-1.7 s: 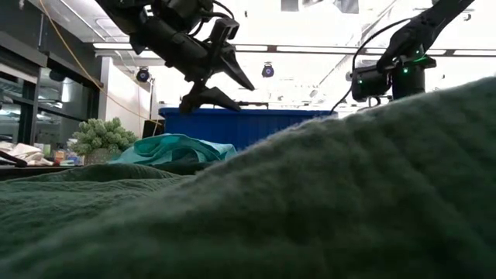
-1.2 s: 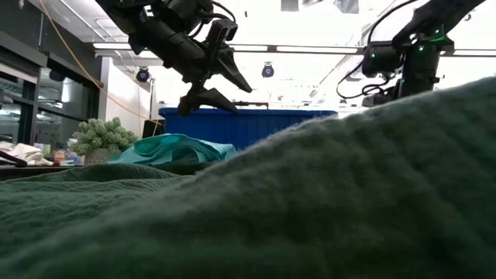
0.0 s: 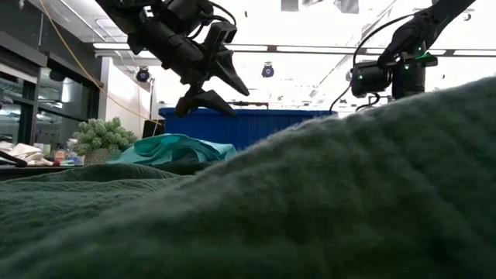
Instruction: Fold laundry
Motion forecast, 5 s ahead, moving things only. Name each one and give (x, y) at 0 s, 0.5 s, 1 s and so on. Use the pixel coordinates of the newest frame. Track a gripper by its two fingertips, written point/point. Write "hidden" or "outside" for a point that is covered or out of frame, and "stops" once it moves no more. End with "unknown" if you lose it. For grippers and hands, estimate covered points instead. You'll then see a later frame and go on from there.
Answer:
left gripper: (248, 95)/(234, 115) (248, 95)/(235, 115) (247, 97)/(234, 116) (244, 99)/(231, 118) (243, 102)/(230, 119) (242, 102)/(230, 120) (242, 102)/(229, 120) (235, 104)/(222, 122) (219, 110)/(204, 126) (226, 138)/(207, 152) (251, 166)/(230, 178)
right gripper: (395, 164)/(415, 165) (397, 163)/(416, 165) (397, 162)/(415, 163) (397, 162)/(414, 164) (399, 167)/(413, 168) (396, 168)/(407, 170) (394, 170)/(401, 171) (387, 161)/(392, 162) (375, 138)/(379, 140) (346, 109)/(351, 111) (323, 80)/(328, 83)

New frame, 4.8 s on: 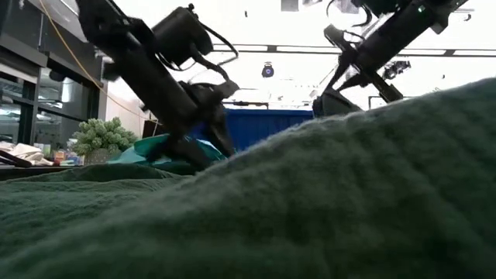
dark green button shirt: (297, 197) (284, 203) (273, 208) (270, 210) (270, 210) (270, 211) (269, 212) (268, 212) (267, 213) (267, 213) (262, 212)
left gripper: (234, 158)/(212, 170) (300, 166)/(277, 176) (330, 166)/(308, 173) (286, 156)/(270, 156) (228, 157)/(217, 151) (206, 164)/(196, 159) (233, 148)/(222, 140) (295, 136)/(282, 129) (290, 167)/(270, 157) (312, 188)/(288, 174) (461, 198)/(405, 198)
right gripper: (326, 90)/(332, 92) (321, 75)/(327, 78) (319, 67)/(325, 70) (320, 65)/(326, 67) (321, 66)/(327, 68) (321, 66)/(327, 68) (320, 65)/(326, 68) (321, 66)/(327, 68) (324, 68)/(330, 70) (325, 69)/(331, 71) (328, 68)/(334, 70)

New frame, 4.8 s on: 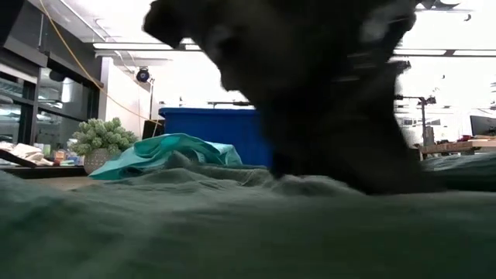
dark green button shirt: (266, 215) (257, 208) (268, 211) (265, 212) (262, 214) (259, 215) (258, 217) stops
left gripper: (438, 195)/(380, 194) (494, 201)/(442, 205) (463, 80)/(318, 85) (352, 78)/(226, 74) (241, 76)/(134, 64) (130, 74)/(42, 53) (140, 69)/(54, 51) (151, 64)/(67, 49) (176, 68)/(105, 56) (261, 107)/(245, 95) (292, 146)/(298, 139)
right gripper: (325, 69)/(331, 71) (333, 67)/(339, 68) (339, 60)/(345, 63) (304, 72)/(309, 74) (268, 83)/(274, 86) (232, 94)/(238, 97) (241, 81)/(247, 89) (250, 68)/(255, 81) (281, 56)/(284, 69) (398, 48)/(395, 39) (449, 54)/(445, 36)

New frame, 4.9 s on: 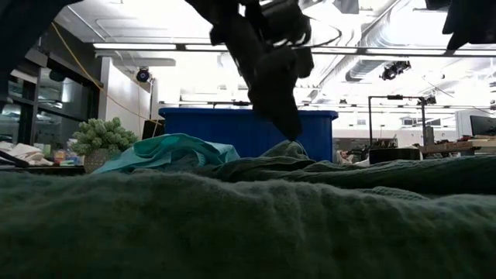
dark green button shirt: (256, 219) (256, 219) (256, 219) (259, 215) (267, 205) (267, 205) (267, 205) (271, 201) (282, 194) (292, 186) (293, 176)
left gripper: (293, 140)/(299, 133) (290, 170)/(293, 160) (288, 170)/(291, 166) (282, 136)/(286, 133) (261, 97)/(266, 94) (262, 96)/(266, 94) (262, 96)/(267, 93) (259, 97)/(264, 95) (250, 102)/(255, 100) (241, 107)/(246, 104) (215, 112)/(220, 110)
right gripper: (448, 51)/(443, 33) (454, 67)/(449, 51) (456, 67)/(451, 53) (458, 56)/(451, 44) (459, 33)/(454, 24) (473, 89)/(470, 82) (488, 145)/(486, 140) (494, 178)/(494, 174) outside outside outside

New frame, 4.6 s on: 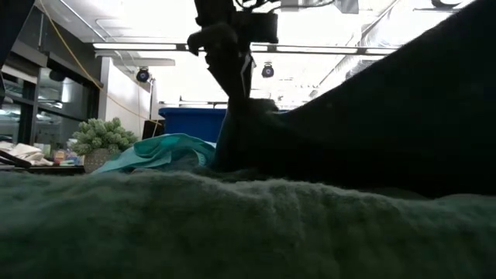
dark green button shirt: (295, 184) (293, 174) (291, 165) (288, 156) (277, 151) (248, 139) stops
left gripper: (239, 108)/(244, 105) (208, 113)/(213, 111) (177, 118)/(183, 116) (151, 121)/(156, 119) (143, 117)/(149, 115) outside outside outside outside outside outside

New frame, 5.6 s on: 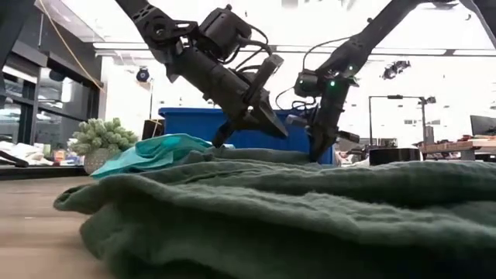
dark green button shirt: (293, 215) (293, 215) (293, 215) (293, 215) (293, 215) (296, 216) (304, 217) (305, 217) (305, 217) (313, 213) (323, 207)
left gripper: (286, 137)/(215, 146) (236, 110)/(177, 107) (182, 99)/(106, 101) (189, 158)/(86, 138) (190, 185)/(57, 176) (165, 201)/(15, 190) (215, 141)/(90, 140) (261, 113)/(164, 115) (323, 125)/(216, 142) (342, 147)/(256, 157) (351, 170)/(295, 167)
right gripper: (312, 162)/(315, 161) (324, 116)/(329, 113) (351, 123)/(382, 106) (349, 150)/(418, 137) (337, 171)/(411, 150) (336, 170)/(403, 156) (370, 141)/(438, 121) (461, 144)/(486, 125) (461, 161)/(494, 146) (472, 164)/(494, 151) (492, 164)/(494, 151)

